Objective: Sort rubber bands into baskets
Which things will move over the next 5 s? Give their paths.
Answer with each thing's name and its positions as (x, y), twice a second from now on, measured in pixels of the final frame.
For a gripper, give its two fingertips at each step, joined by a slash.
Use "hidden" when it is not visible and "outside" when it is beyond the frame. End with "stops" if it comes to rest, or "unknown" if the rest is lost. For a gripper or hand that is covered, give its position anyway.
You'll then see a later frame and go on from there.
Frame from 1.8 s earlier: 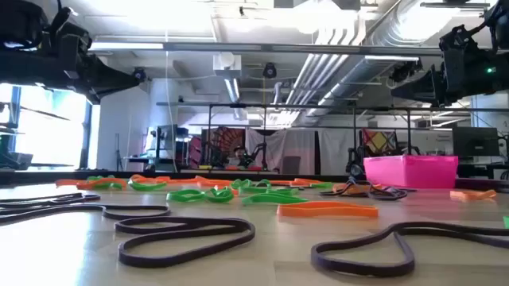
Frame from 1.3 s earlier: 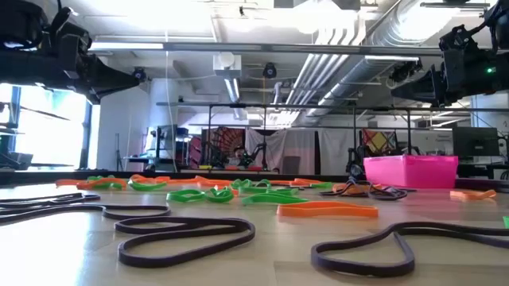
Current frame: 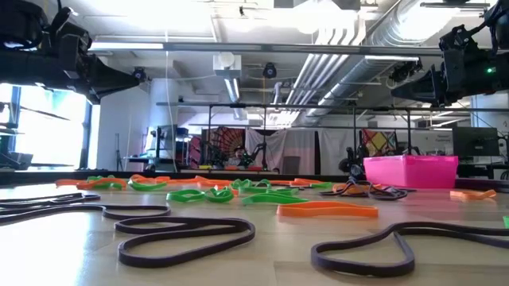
robot's right gripper: (391, 94)/(391, 94) (391, 94)/(391, 94) (391, 94)/(391, 94) (391, 94)/(391, 94) (389, 77)/(389, 77) (384, 60)/(384, 60) (359, 101)/(359, 105) (316, 114)/(318, 119) (296, 127)/(295, 133) (332, 137)/(327, 147) (329, 177)/(324, 181)

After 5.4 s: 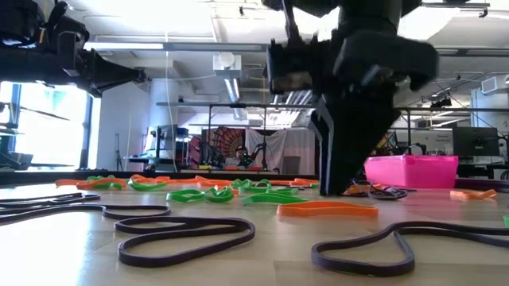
orange rubber band: (327, 209) (327, 208) (301, 150) (335, 117) (371, 137) (397, 156) hidden hidden hidden hidden hidden
robot's right gripper: (335, 197)/(330, 197) (337, 210)/(337, 210) (307, 136)/(307, 136) (339, 105)/(339, 105) (399, 135)/(399, 135) (400, 158)/(400, 158) (402, 172)/(410, 170) (368, 121)/(378, 120) (317, 131)/(322, 134) (299, 170)/(306, 170) (308, 178)/(312, 178)

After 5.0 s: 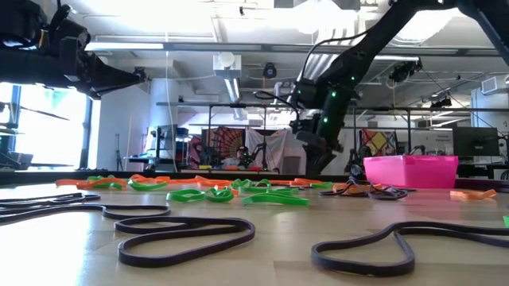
orange rubber band: (309, 182) (310, 182) (341, 171) (372, 160) (396, 151) hidden hidden hidden hidden hidden hidden
orange rubber band: (300, 184) (300, 184) (300, 184) (300, 184) (300, 184) (300, 184) (300, 184) (300, 184) (302, 181) (308, 174) (341, 150)
robot's left gripper: (139, 80)/(139, 80) (140, 82)/(140, 82) (141, 82)/(141, 82) (141, 82)/(141, 82) (142, 87)/(142, 87) (143, 91)/(143, 91) stops
robot's right gripper: (308, 177)/(312, 177) (312, 185)/(313, 185) (321, 159)/(321, 159) (382, 125)/(382, 125) (398, 155)/(398, 155) (366, 151)/(373, 150) (308, 160)/(317, 163) (304, 175)/(313, 177) (306, 182)/(311, 183) (305, 171)/(305, 171) (344, 143)/(344, 143)

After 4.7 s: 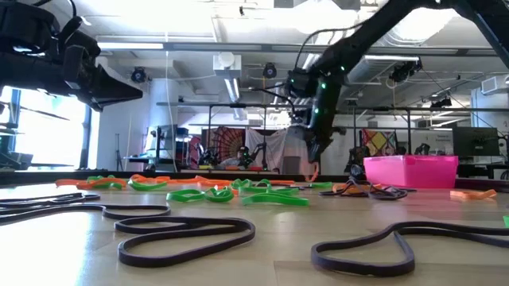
orange rubber band: (311, 172) (362, 136) hidden hidden hidden hidden hidden hidden hidden hidden hidden
orange rubber band: (280, 183) (280, 183) (280, 183) (280, 183) (280, 183) (280, 183) (280, 183) (280, 182) (281, 180) (288, 158) (352, 138)
robot's right gripper: (313, 161)/(313, 161) (366, 124)/(366, 124) (399, 158)/(399, 158) (396, 172)/(399, 170) (370, 137)/(377, 135) (304, 135)/(309, 138) (286, 165)/(291, 165) (289, 181)/(293, 180) (293, 182)/(293, 182) (300, 151)/(300, 151) (364, 123)/(364, 123)

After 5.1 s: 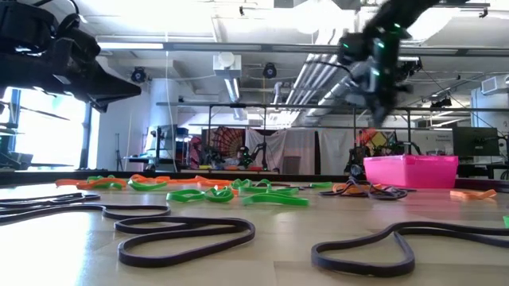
orange rubber band: (367, 136) (395, 156) hidden hidden hidden hidden hidden hidden hidden hidden hidden
orange rubber band: (150, 180) (150, 180) (150, 180) (150, 180) (150, 180) (150, 180) (150, 180) (150, 180) (150, 178) (155, 174) (171, 154)
robot's left gripper: (140, 91)/(140, 91) (142, 94)/(141, 94) (150, 117)/(150, 117) (157, 142)/(160, 143) (162, 165)/(166, 167) (158, 180)/(161, 182) (167, 159)/(167, 159) (163, 164)/(165, 165) (156, 179)/(159, 181) (164, 173)/(164, 173) (175, 143)/(175, 143)
robot's right gripper: (380, 129)/(380, 129) (407, 161)/(407, 161) (402, 159)/(411, 156) (368, 126)/(378, 124) (343, 113)/(351, 114) (326, 104)/(334, 106) (326, 104)/(333, 106) (313, 107)/(320, 109) stops

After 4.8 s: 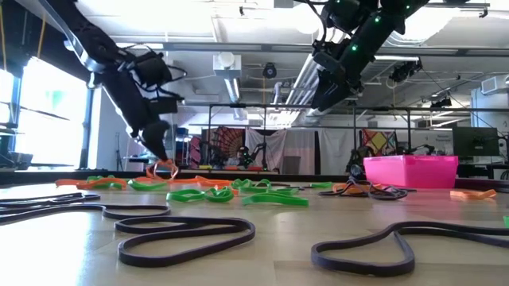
orange rubber band: (162, 170) (183, 130) (202, 97) (222, 97) (234, 97) (239, 97) (241, 93) (256, 116) (352, 119) (409, 149) hidden
robot's left gripper: (167, 159)/(167, 159) (188, 118)/(188, 118) (212, 86)/(212, 86) (234, 81)/(234, 81) (243, 87)/(243, 87) (244, 84)/(244, 84) (246, 77)/(246, 76) (239, 82)/(240, 77) (227, 96)/(229, 92) stops
robot's right gripper: (312, 107)/(319, 110) (303, 109)/(309, 113) (294, 110)/(300, 118) (272, 106)/(278, 115) (237, 102)/(248, 112) (229, 90)/(240, 104) (234, 96)/(236, 97) (254, 106)/(255, 106) (350, 112)/(350, 112) (404, 147)/(404, 147) (408, 157)/(417, 155)

